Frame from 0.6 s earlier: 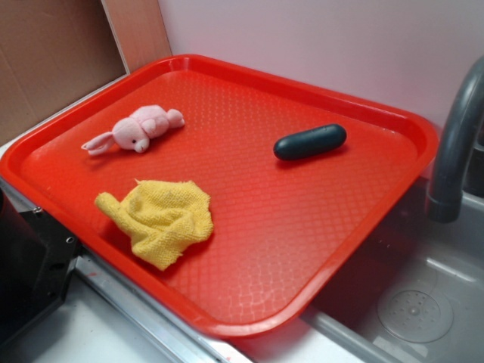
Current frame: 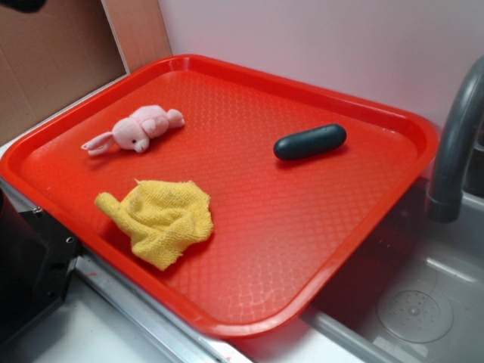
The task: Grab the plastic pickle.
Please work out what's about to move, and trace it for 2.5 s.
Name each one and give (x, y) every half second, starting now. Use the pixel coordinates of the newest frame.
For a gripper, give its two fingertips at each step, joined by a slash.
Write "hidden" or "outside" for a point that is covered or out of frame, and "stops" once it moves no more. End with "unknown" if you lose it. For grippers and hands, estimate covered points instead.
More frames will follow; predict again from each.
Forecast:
dark green plastic pickle: (310, 142) (310, 142) (310, 142) (310, 142) (312, 137) (295, 132)
robot's right gripper: outside/(34, 5) (76, 7)/(115, 22) (188, 55)/(229, 74) (269, 102)/(306, 126) (296, 132)/(328, 158) (299, 136)/(322, 153)

